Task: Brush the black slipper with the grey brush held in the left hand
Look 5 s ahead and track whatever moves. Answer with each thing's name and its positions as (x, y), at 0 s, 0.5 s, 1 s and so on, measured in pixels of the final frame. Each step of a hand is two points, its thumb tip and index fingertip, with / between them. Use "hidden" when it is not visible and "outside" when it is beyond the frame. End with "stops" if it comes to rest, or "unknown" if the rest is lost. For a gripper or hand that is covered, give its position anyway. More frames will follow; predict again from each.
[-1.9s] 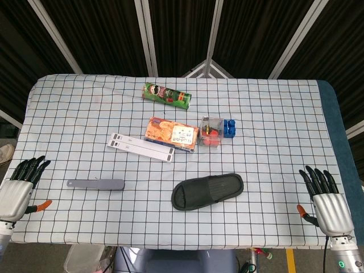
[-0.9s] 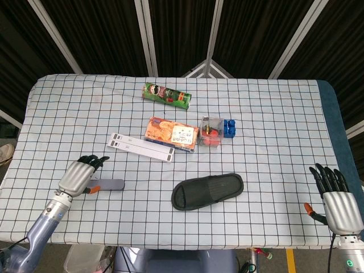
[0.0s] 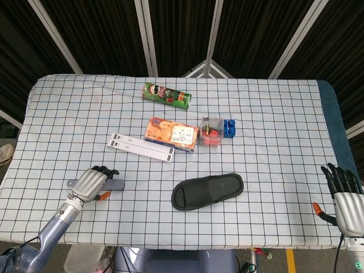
grey brush: (96, 184) (96, 184) (96, 188) (97, 186) (102, 184) (119, 185) (132, 178) (145, 176) (157, 181) (164, 183) (172, 183)
left robot hand: (110, 193)/(119, 173) (110, 192)/(119, 174) (111, 193)/(117, 179) (112, 191)/(117, 178) (116, 188)/(120, 174) (132, 187)/(136, 173) (146, 179)/(151, 166) (160, 177)/(166, 166) (173, 184)/(177, 173) (181, 186)/(184, 174) (189, 185)/(192, 173)
right robot hand: (315, 203)/(322, 167) (313, 203)/(321, 167) (313, 203)/(320, 167) (312, 204)/(318, 167) (307, 203)/(312, 168) (290, 205)/(284, 176) (254, 212)/(240, 192) (229, 221)/(213, 205) (223, 219)/(208, 202) (225, 215)/(210, 199) (223, 219)/(209, 203)

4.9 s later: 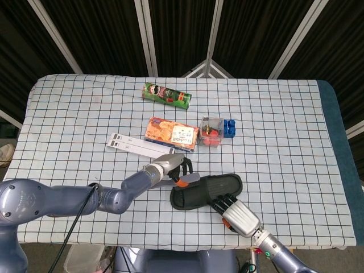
grey brush: (171, 182) (178, 185) (179, 187) (172, 185) (173, 184) (184, 184) (179, 185) (181, 185) (187, 185) (179, 187) (168, 184)
black slipper: (206, 192) (206, 192) (206, 192) (206, 192) (207, 193) (208, 193) (208, 193) (208, 193) (209, 193) (209, 193) (212, 188)
left robot hand: (188, 184)/(191, 173) (195, 188)/(198, 175) (197, 190)/(200, 177) (189, 190)/(193, 177) (190, 188)/(194, 176) (201, 188)/(205, 176) (196, 190)/(200, 177) (198, 190)/(202, 176) (205, 189)/(208, 176) (197, 191)/(200, 177) (185, 189)/(189, 175)
right robot hand: (223, 219)/(209, 202) (223, 219)/(209, 203) (222, 219)/(208, 204) (222, 220)/(208, 204) (222, 220)/(208, 205) (222, 221)/(208, 205) (223, 222)/(208, 206) (224, 222)/(209, 206) (224, 222)/(209, 206) (224, 223)/(209, 206) (231, 216)/(216, 197)

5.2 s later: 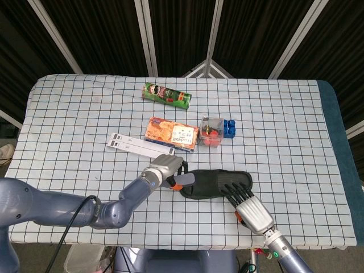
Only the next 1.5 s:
grey brush: (165, 182) (122, 186) (121, 190) (120, 193)
left robot hand: (182, 187)/(186, 173) (138, 194)/(146, 180) (136, 198)/(144, 186) (133, 203)/(149, 181)
right robot hand: (236, 212)/(221, 191) (263, 204)/(253, 180) stops

